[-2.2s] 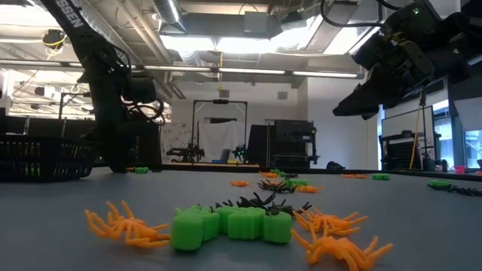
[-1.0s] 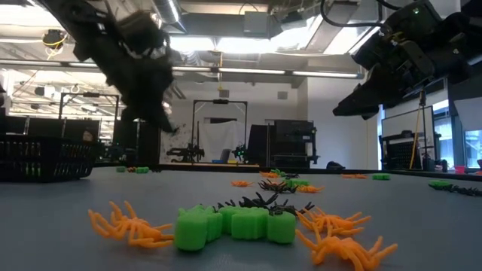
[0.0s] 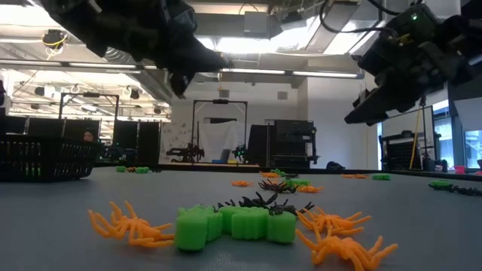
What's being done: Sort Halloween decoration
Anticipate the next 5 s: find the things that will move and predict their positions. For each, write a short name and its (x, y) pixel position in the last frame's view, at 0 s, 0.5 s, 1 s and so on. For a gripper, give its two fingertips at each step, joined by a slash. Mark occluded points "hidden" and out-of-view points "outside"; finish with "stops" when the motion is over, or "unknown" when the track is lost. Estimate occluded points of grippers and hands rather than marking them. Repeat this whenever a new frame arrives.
black toy spider: (229, 65) (275, 66) (284, 74) (283, 76) (283, 76) (283, 78) (287, 86) hidden hidden hidden hidden
robot's left gripper: (225, 66)/(225, 66) (275, 59)/(275, 59) (277, 76)/(277, 76) (277, 76)/(277, 76) (277, 76)/(277, 76) (276, 77)/(276, 77) (274, 69)/(274, 69) (268, 56)/(268, 56) (269, 63)/(269, 63) (269, 60)/(269, 60) (218, 116)/(218, 116)
robot's right gripper: (354, 115)/(345, 122) (334, 90)/(328, 97) (319, 51)/(313, 60) (294, 67)/(287, 74) (281, 77)/(274, 83) (276, 88)/(275, 88) (289, 88)/(288, 88) (385, 62)/(384, 62) outside outside (395, 57)/(372, 67)

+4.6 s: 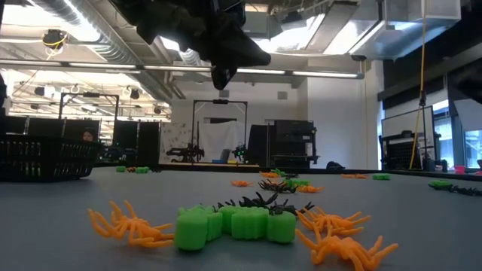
orange toy spider: (131, 169) (131, 169) (131, 169) (131, 169) (131, 169) (131, 169) hidden hidden hidden (141, 132) hidden
robot's left gripper: (268, 60)/(268, 60) (196, 120)/(196, 120) (157, 131)/(157, 131) (134, 146)/(134, 146) (135, 150)/(135, 150) (136, 150)/(139, 150) (129, 165)/(133, 167) (126, 172)/(130, 173) (132, 157)/(132, 157) (132, 113)/(132, 113) (26, 63)/(26, 63)
robot's right gripper: outside (371, 69)/(354, 75) (312, 68)/(305, 72) (293, 60)/(290, 65) (287, 73)/(284, 76) (285, 70)/(283, 73) (285, 69)/(283, 73) (286, 68)/(283, 72) (286, 68)/(283, 72) (285, 67)/(282, 71) (284, 63)/(281, 68)

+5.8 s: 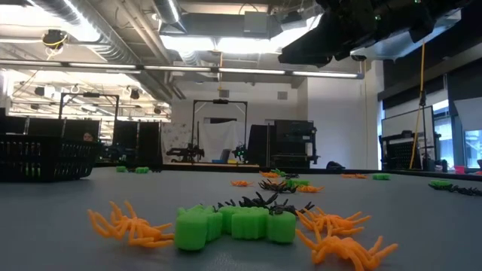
green plastic toy: (142, 170) (142, 170) (142, 170) (142, 170) (142, 170) (142, 170) hidden (119, 122) (73, 119) hidden hidden
robot's left gripper: outside (41, 95)/(35, 95) (140, 105)/(140, 107) (140, 146)/(143, 145) (145, 161)/(148, 161) (142, 175)/(145, 175) (157, 154)/(157, 154) (106, 117)/(106, 117) (58, 100)/(57, 97) (108, 105)/(110, 105) (148, 140)/(152, 141)

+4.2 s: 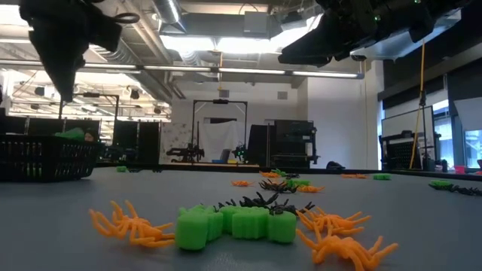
black toy spider: (157, 170) (157, 170) (157, 170) (159, 170) (172, 149) (223, 58) (229, 27) (226, 31) hidden hidden hidden
robot's left gripper: (70, 102)/(69, 99) (131, 113)/(134, 113) (156, 156)/(161, 158) (157, 173)/(161, 174) (174, 147)/(174, 147) (227, 45)/(227, 45) (224, 25)/(224, 25) (219, 33)/(219, 33) (207, 32)/(205, 24) (213, 42)/(213, 31) (228, 64)/(228, 57)
robot's right gripper: (281, 54)/(278, 60) (281, 54)/(278, 60) (281, 54)/(278, 60) (282, 55)/(278, 61) (282, 55)/(278, 61) (257, 41)/(254, 50) (223, 19)/(219, 33) (217, 40)/(217, 41) (246, 38)/(245, 39) (463, 45)/(457, 49) outside

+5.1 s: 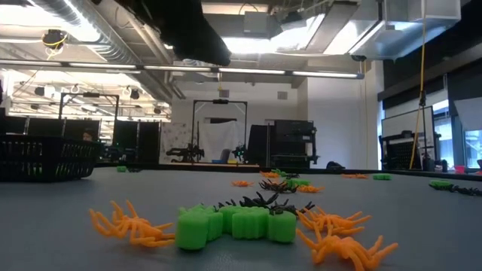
green plastic toy: (440, 184) (440, 184) (440, 184) hidden hidden hidden (297, 68) (291, 72) (283, 76) (246, 85) (189, 97)
robot's left gripper: (229, 63)/(230, 56) (228, 60)/(229, 54) (223, 69)/(224, 65) (223, 70)/(225, 66) (221, 72)/(223, 68) (227, 73)/(228, 68) (267, 68)/(267, 73) (279, 64)/(277, 72) (278, 68)/(277, 72) (274, 76)/(274, 76) (215, 89)/(215, 89)
robot's right gripper: outside (466, 123)/(444, 126) (440, 149)/(433, 147) (439, 185)/(444, 186) (425, 178)/(425, 178) (341, 113)/(341, 114) (306, 74)/(305, 77) (283, 84)/(283, 86) (281, 81)/(280, 84) (279, 85)/(278, 87) (280, 60)/(280, 63)

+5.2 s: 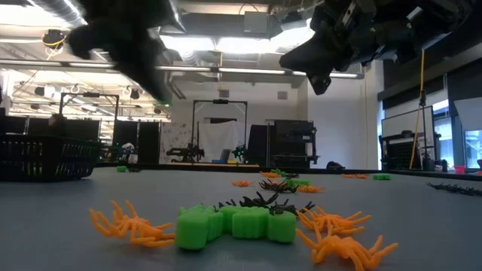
black toy spider: (290, 175) (290, 175) (290, 175) (290, 175) (290, 175) (290, 175) (290, 175) (293, 175) (296, 175) (297, 176) (302, 170)
robot's left gripper: (159, 100)/(159, 100) (82, 102)/(79, 102) (113, 93)/(111, 94) (172, 68)/(170, 65) (177, 42)/(176, 36) (177, 48)/(176, 42) (177, 49)/(176, 44) stops
robot's right gripper: (280, 60)/(279, 63) (279, 65)/(278, 67) (281, 90)/(282, 91) (298, 126)/(301, 127) (294, 150)/(300, 151) (284, 175)/(291, 173) (289, 176)/(292, 175) (290, 152)/(290, 152) (296, 166)/(298, 166) (300, 183)/(303, 182) (304, 177)/(304, 177)

